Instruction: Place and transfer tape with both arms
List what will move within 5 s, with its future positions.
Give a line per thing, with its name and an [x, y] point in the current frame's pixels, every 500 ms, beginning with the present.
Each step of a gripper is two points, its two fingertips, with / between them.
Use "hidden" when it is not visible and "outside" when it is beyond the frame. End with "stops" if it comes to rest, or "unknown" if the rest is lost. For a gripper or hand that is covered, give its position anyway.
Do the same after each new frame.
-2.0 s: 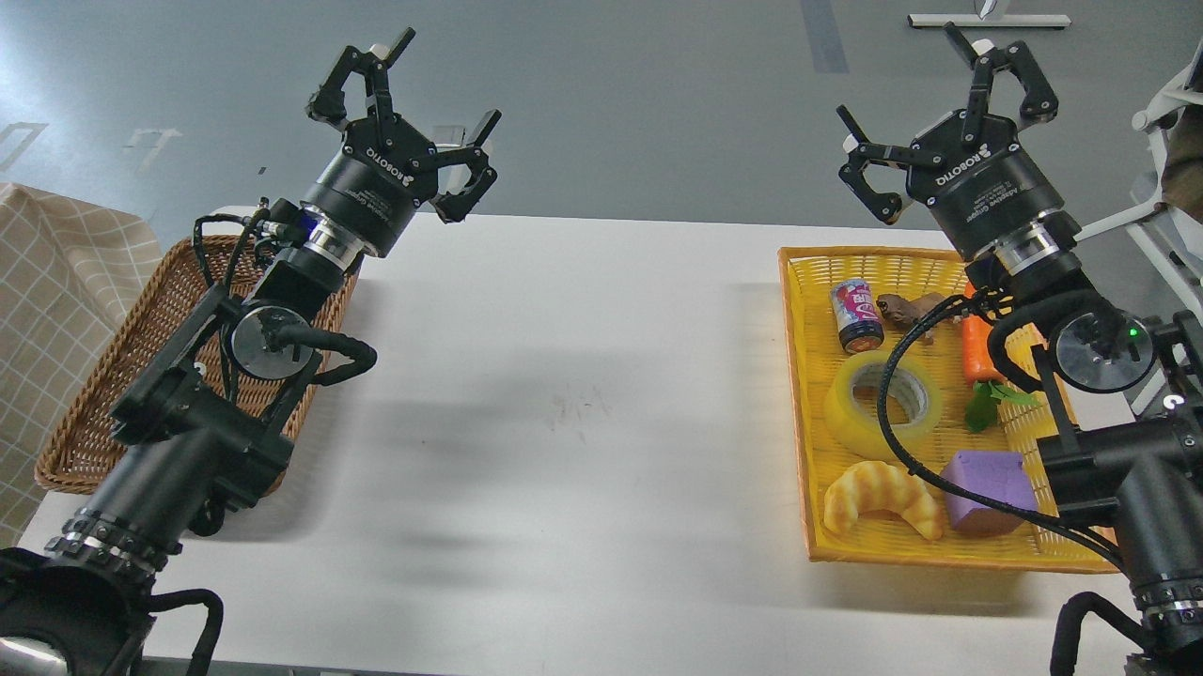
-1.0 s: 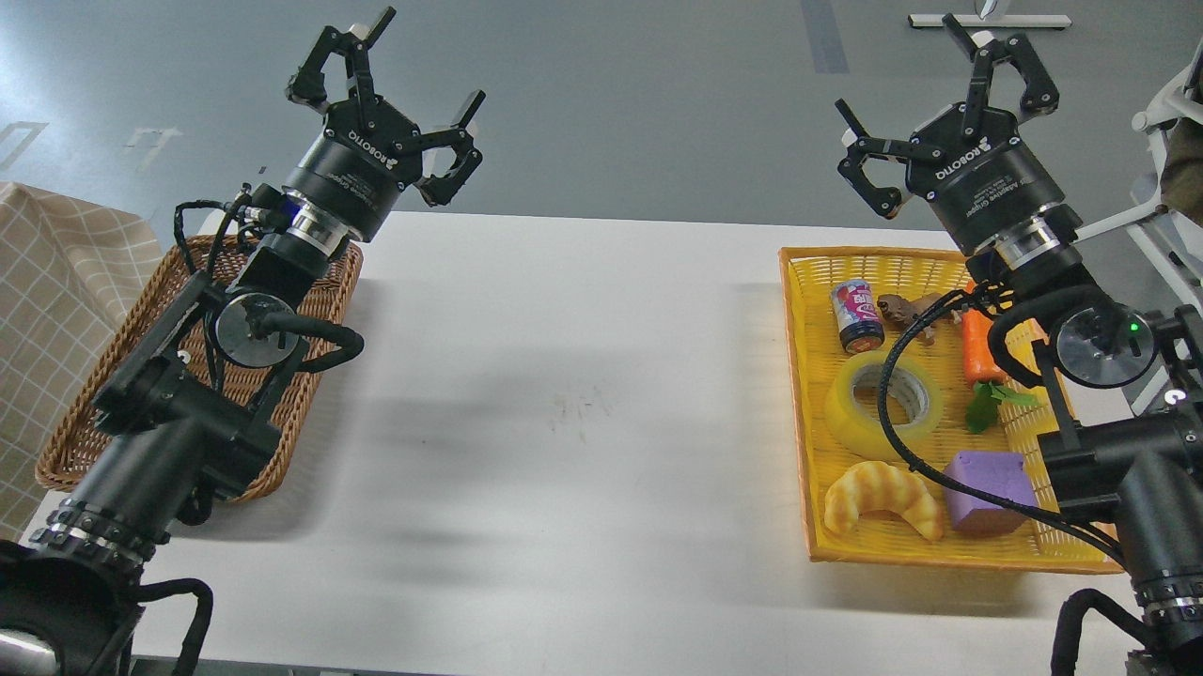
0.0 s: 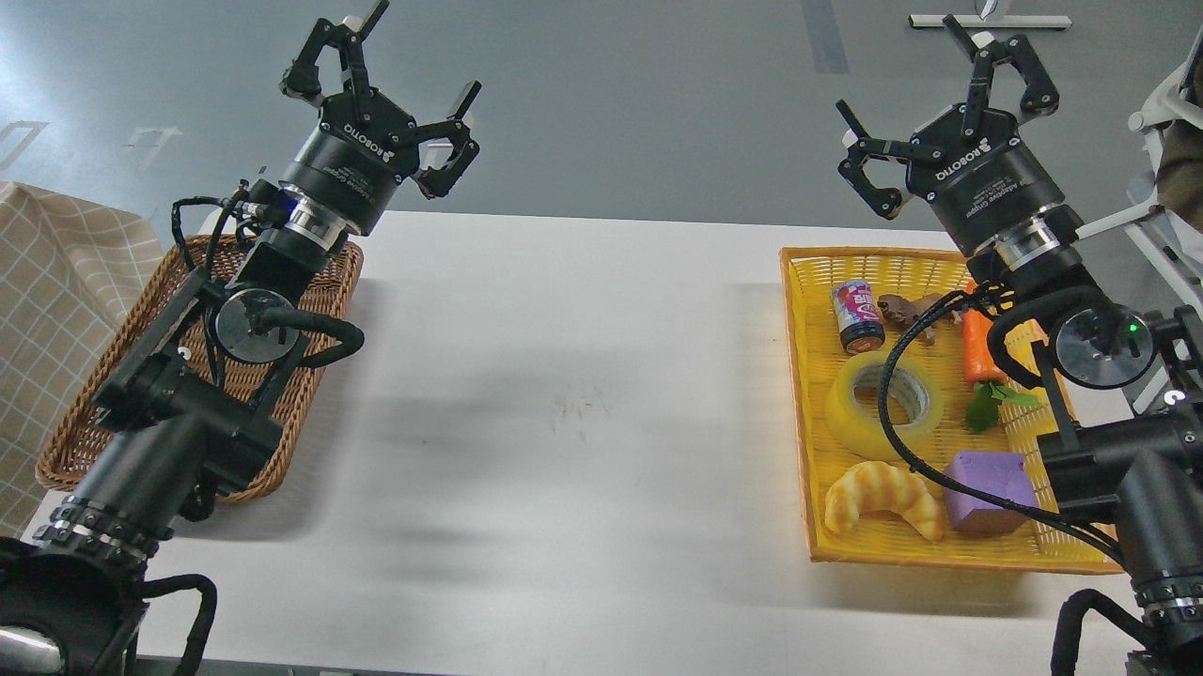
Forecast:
robot's right gripper: [945, 23]/[847, 99] [944, 27]/[847, 103] [874, 92]/[808, 178] [859, 188]/[869, 261] [957, 258]/[1013, 298] [971, 250]/[1031, 287] [1011, 278]/[1087, 301] [963, 328]/[1040, 338] [927, 360]/[1000, 366] [911, 380]/[967, 382] [907, 387]/[950, 387]

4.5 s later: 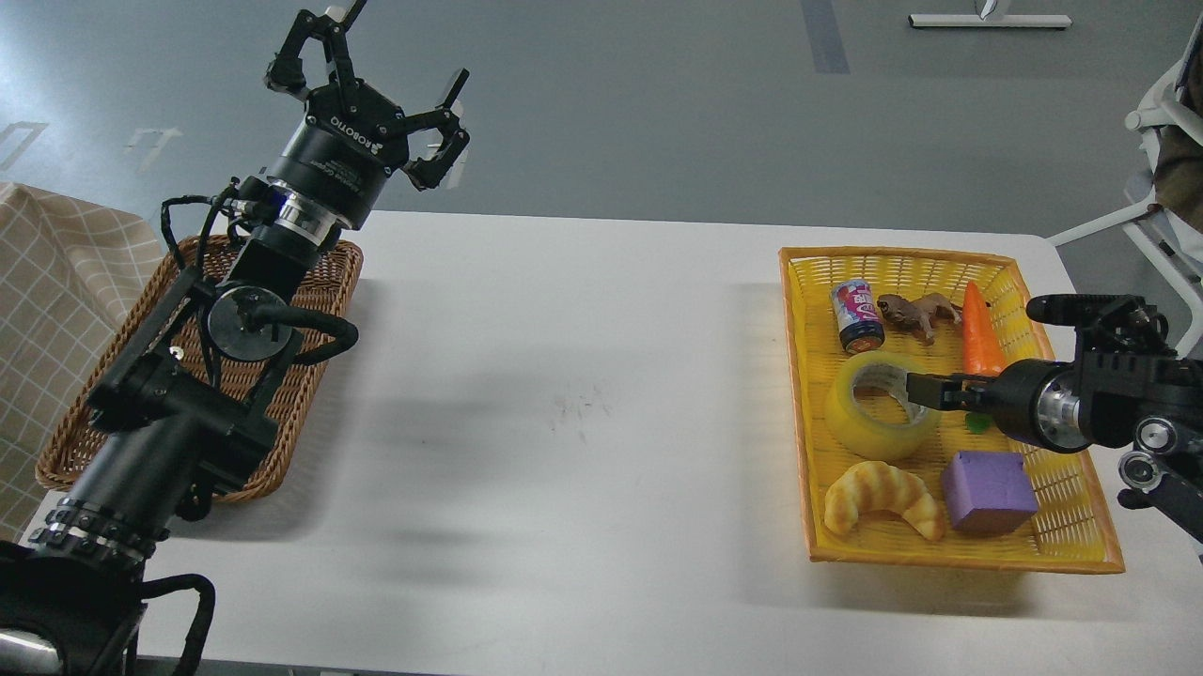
yellow tape roll: [883, 406] [883, 406] [882, 406] [880, 395] [870, 351] [815, 260] [675, 270] [598, 339] [601, 358] [604, 376] [606, 389]
robot's right gripper: [911, 380]/[966, 382] [907, 387]/[950, 388] [908, 390]/[940, 391] [919, 396]/[919, 396] [918, 352]/[918, 352] [862, 234]/[862, 234] [704, 254]/[704, 254] [624, 323]/[624, 323] [602, 359]/[610, 357] [626, 369]/[639, 365] [624, 369]/[649, 361]

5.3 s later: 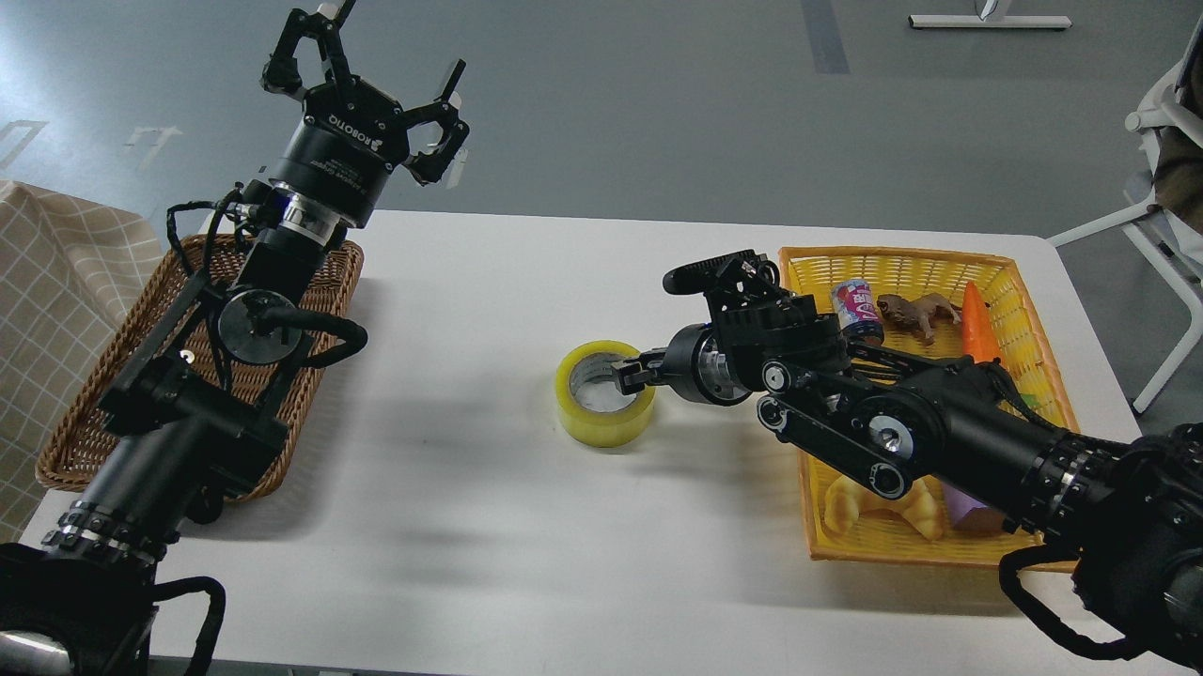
robot's left gripper: outside/[450, 60] outside/[450, 60] outside/[446, 61] outside/[442, 66] outside/[449, 71] outside/[447, 70] outside/[445, 71] [358, 3]/[444, 78] [396, 24]/[464, 104] [444, 38]/[475, 119] [486, 67]/[475, 126]
robot's right gripper: [608, 372]/[670, 355] [599, 318]/[667, 305] [675, 202]/[743, 210] [803, 10]/[842, 72] outside outside/[991, 2] outside/[968, 17] outside/[895, 58] outside/[875, 67] [976, 27]/[877, 104] [987, 57]/[887, 131]

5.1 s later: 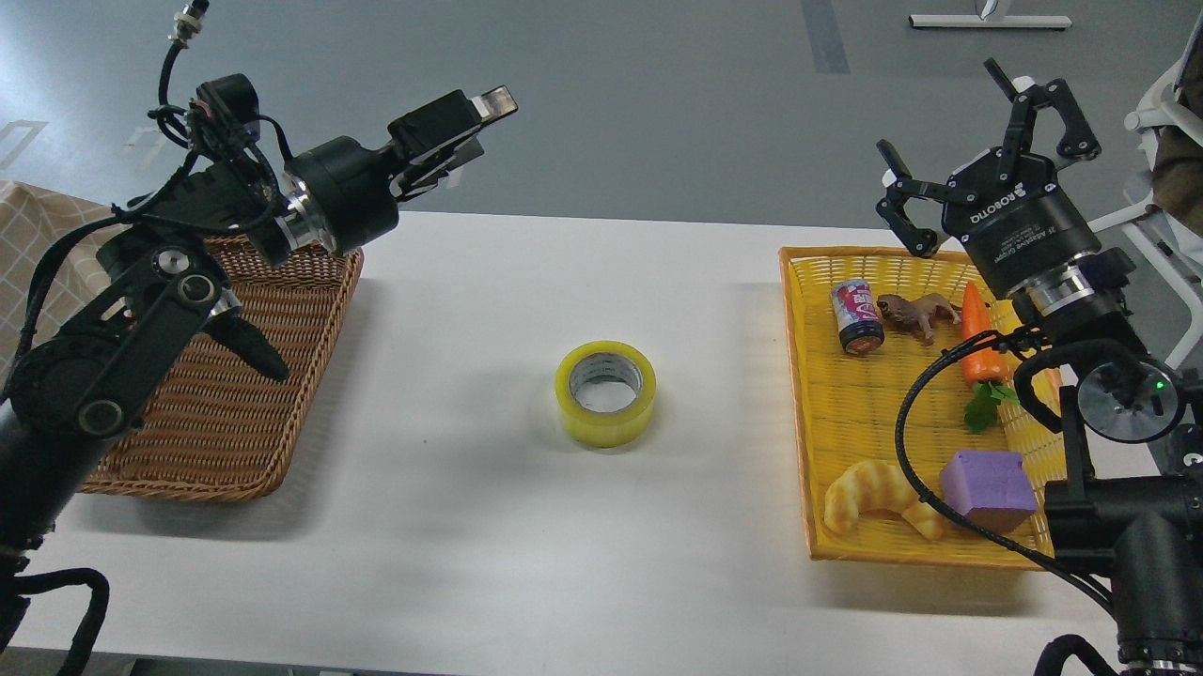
yellow tape roll: [605, 392] [605, 392] [605, 392] [605, 392] [605, 392] [605, 392] [594, 375] [580, 352] [556, 311] [422, 270] [287, 233]
robot's left gripper: [503, 93]/[476, 137] [557, 223]/[496, 206] [556, 289]/[495, 250] [620, 319]/[560, 280] [618, 336]/[559, 303] [623, 372]/[565, 337] [603, 379]/[564, 357] [570, 371]/[570, 371] [533, 281]/[533, 281] [388, 217]/[388, 217] [253, 214]/[253, 214]
robot's right gripper: [988, 64]/[889, 137] [997, 87]/[898, 156] [1029, 114]/[928, 176] [1035, 126]/[934, 186] stops

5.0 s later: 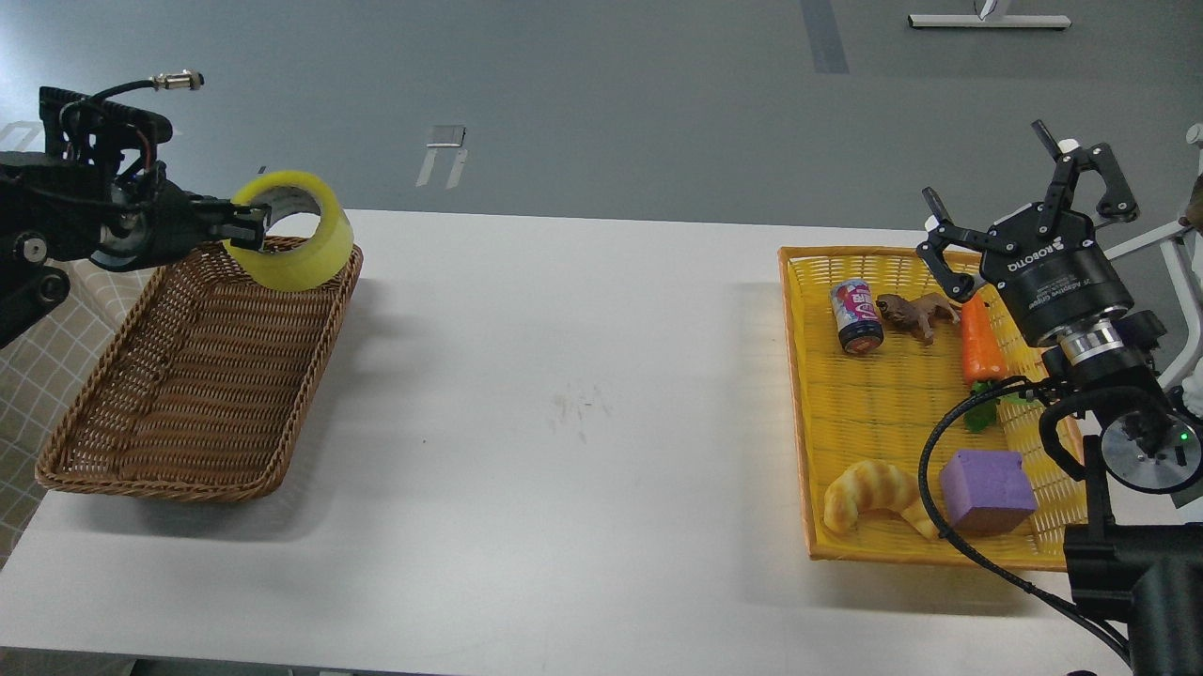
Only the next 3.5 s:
yellow tape roll: [289, 231] [248, 286] [220, 335] [215, 364] [217, 373] [219, 383] stops
robot's left gripper: [255, 212]/[255, 212] [209, 279]/[209, 279] [184, 319]/[184, 319] [183, 356]/[183, 356] [212, 367]/[147, 363] [218, 330]/[150, 330] [270, 32]/[239, 78] outside
robot's right gripper: [1035, 126]/[934, 186] [1029, 129]/[929, 188] [1028, 134]/[928, 194] [1026, 135]/[927, 194] [1027, 135]/[928, 195] [1029, 132]/[929, 192] [1032, 112]/[930, 174] [1031, 75]/[925, 141]

